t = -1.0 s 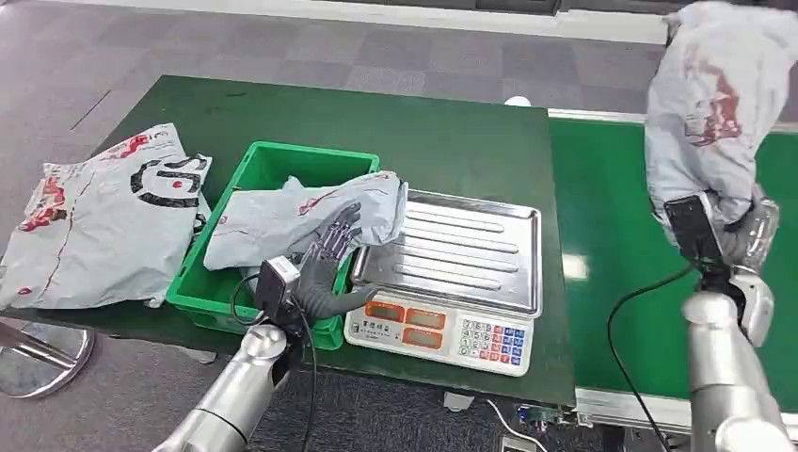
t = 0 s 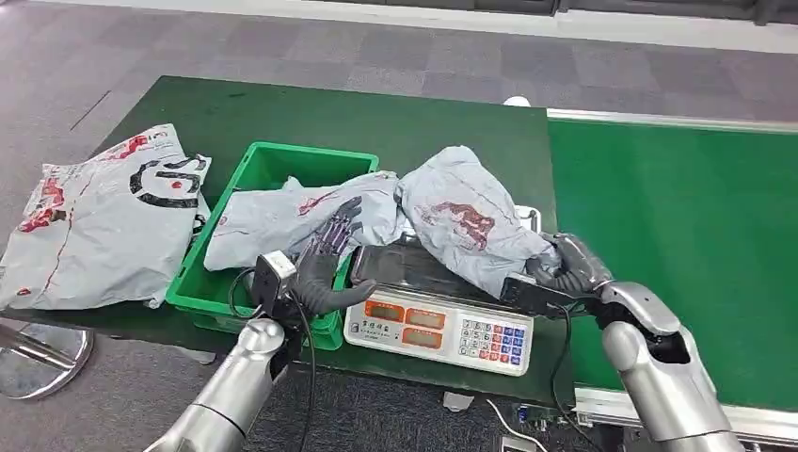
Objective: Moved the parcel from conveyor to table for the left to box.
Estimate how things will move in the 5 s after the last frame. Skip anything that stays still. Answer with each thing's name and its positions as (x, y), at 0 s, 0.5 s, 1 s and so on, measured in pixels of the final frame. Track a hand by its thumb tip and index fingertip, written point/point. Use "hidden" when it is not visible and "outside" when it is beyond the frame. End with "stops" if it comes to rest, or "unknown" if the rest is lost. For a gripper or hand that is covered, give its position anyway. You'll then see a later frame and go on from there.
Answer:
grey plastic parcel with red print: (474, 222) (467, 249) (470, 255) (476, 256) (481, 261) (482, 261) (483, 262) (484, 265) (482, 268) (489, 279) (493, 261)
left robot hand: (374, 283)/(360, 197) (381, 282)/(368, 196) (381, 285)/(366, 199) (379, 288)/(363, 202) (365, 271)/(342, 189) (381, 246)/(349, 161) (421, 272)/(399, 189) (478, 332)/(479, 255) (477, 313)/(473, 265) (470, 297)/(464, 268) (461, 264)/(468, 236)
right robot hand: (521, 266)/(537, 235) (518, 283)/(526, 253) (514, 283)/(524, 224) (509, 278)/(525, 184) (537, 271)/(575, 145) (560, 268)/(642, 121) (560, 268)/(661, 106) (545, 268)/(650, 99) (538, 267)/(642, 100) (543, 259)/(645, 99) (552, 256)/(654, 105)

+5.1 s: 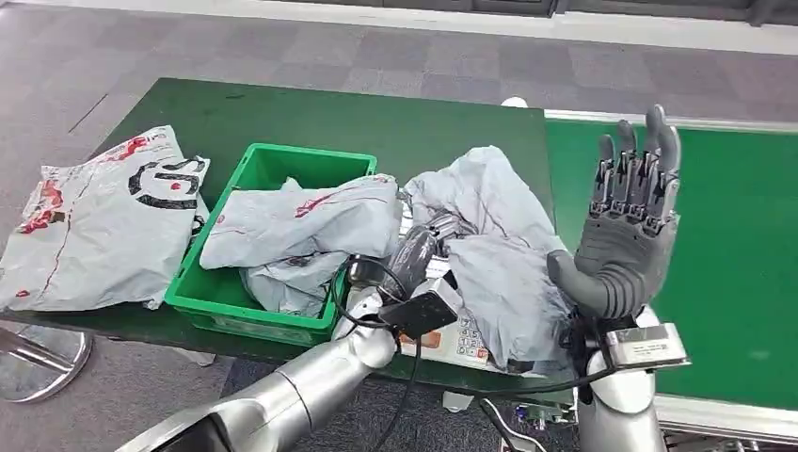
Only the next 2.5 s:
grey plastic parcel with red print: (494, 256) (406, 196) (319, 187) (260, 200) (249, 201) (258, 199)
left robot hand: (459, 256)/(470, 228) (380, 225)/(397, 195) (302, 211)/(304, 182) (238, 211)/(227, 186) (225, 211)/(209, 181) (238, 210)/(220, 169)
right robot hand: (554, 256)/(656, 106) (568, 269)/(672, 128) (576, 284)/(683, 144) (582, 290)/(693, 152) (593, 291)/(704, 156) (606, 290)/(717, 158)

